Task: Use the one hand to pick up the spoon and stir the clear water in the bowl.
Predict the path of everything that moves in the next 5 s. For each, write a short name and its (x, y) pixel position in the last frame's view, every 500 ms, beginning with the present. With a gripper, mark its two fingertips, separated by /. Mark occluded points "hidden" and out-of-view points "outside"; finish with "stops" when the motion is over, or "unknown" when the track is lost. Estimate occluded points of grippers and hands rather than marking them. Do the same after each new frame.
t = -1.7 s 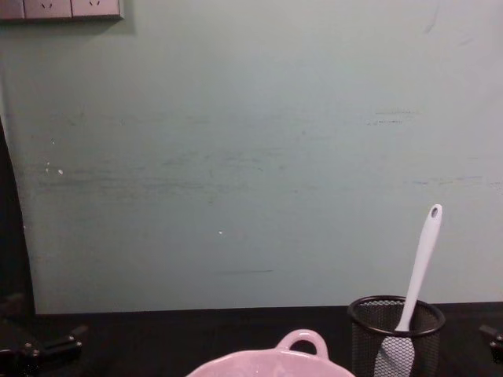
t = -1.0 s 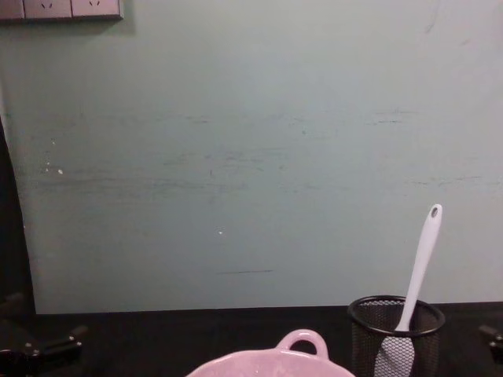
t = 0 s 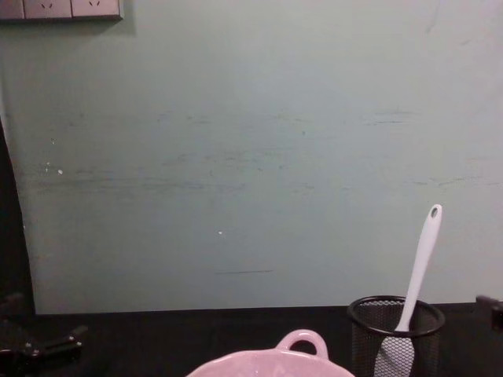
white silicone spatula: (409, 298) (409, 298) (409, 298) (409, 298) (409, 298) (409, 298) (410, 298) (410, 295) (408, 254) (382, 225) (356, 196)
robot's right gripper: (482, 308)/outside (458, 276)/outside (432, 251)/(478, 270) (408, 236)/(456, 249) (393, 231)/(441, 242) (398, 232)/(435, 241) (410, 235)/(425, 239) (416, 236)/(423, 238) (414, 186)/(421, 187) (410, 134)/(417, 133) (400, 106)/(406, 106)

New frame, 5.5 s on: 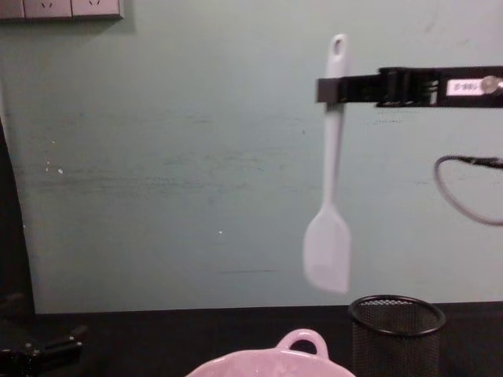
white silicone spatula: (330, 167) (288, 227) (270, 281) (271, 296) (259, 304) (239, 308) (227, 309) (255, 308) (269, 312) (230, 322) (229, 306)
robot's right gripper: (324, 90)/(330, 90) (273, 155)/(279, 154) (257, 204)/(263, 200) (258, 234)/(263, 229) (241, 253)/(246, 248) (205, 260)/(210, 255) (210, 252)/(216, 246) (250, 251)/(256, 246) (260, 253)/(265, 248) (214, 268)/(219, 263) (214, 242)/(220, 237)

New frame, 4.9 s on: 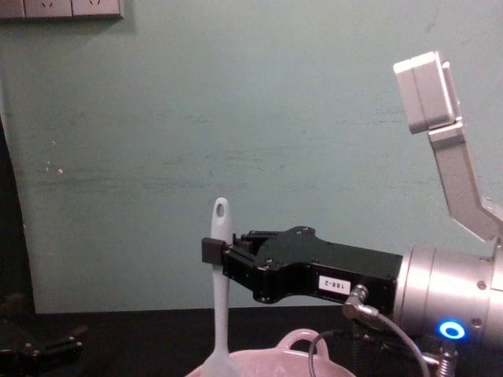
white silicone spatula: (221, 307) (261, 303) (255, 313) (238, 327) (231, 319) (259, 311) (261, 315) (234, 323) (223, 312) (270, 305) (272, 316)
robot's right gripper: (209, 246)/(215, 241) (246, 243)/(252, 238) (270, 253)/(276, 247) (234, 278)/(239, 272) (205, 266)/(212, 261) (244, 252)/(250, 246) (267, 257)/(272, 251) (222, 265)/(228, 259) (208, 252)/(215, 247) (255, 249)/(261, 244) (258, 255)/(262, 250)

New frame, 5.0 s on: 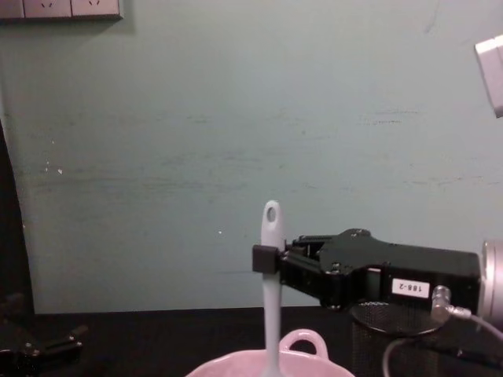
white silicone spatula: (272, 316) (273, 310) (273, 304) (288, 312) (258, 333) (232, 328) (264, 311) (268, 313) (266, 289) (292, 242) (328, 199)
robot's right gripper: (258, 255)/(262, 250) (222, 258)/(228, 253) (252, 246)/(259, 242) (278, 249)/(284, 245) (240, 282)/(245, 276) (211, 272)/(218, 266) (250, 257)/(257, 252) (254, 256)/(261, 251) (257, 224)/(263, 221) (282, 171)/(288, 168) (326, 117)/(332, 115)

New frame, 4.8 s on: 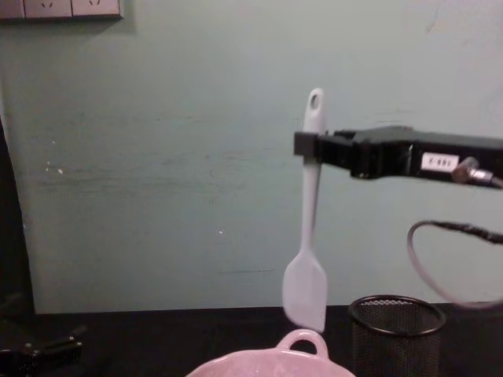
white silicone spatula: (307, 214) (360, 177) (395, 185) (398, 229) (397, 278) (403, 292) (412, 296) (420, 299) (421, 297) (423, 294) (424, 293)
robot's right gripper: (302, 140)/(308, 138) (358, 108)/(364, 107) (396, 119)/(402, 119) (394, 167)/(400, 166) (392, 215)/(398, 214) (401, 232)/(407, 231) (416, 228)/(422, 229) (424, 240)/(430, 242) (422, 249)/(428, 250) (414, 250)/(430, 254) (402, 245)/(440, 255)

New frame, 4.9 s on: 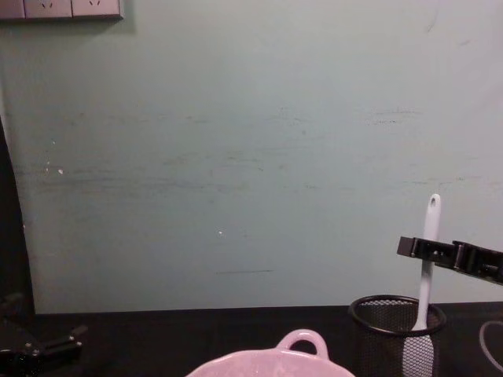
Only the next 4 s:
robot's right gripper: (404, 246)/(437, 255) (399, 243)/(445, 256) (409, 234)/(457, 245) (437, 236)/(486, 243) (480, 243)/outside outside outside stops

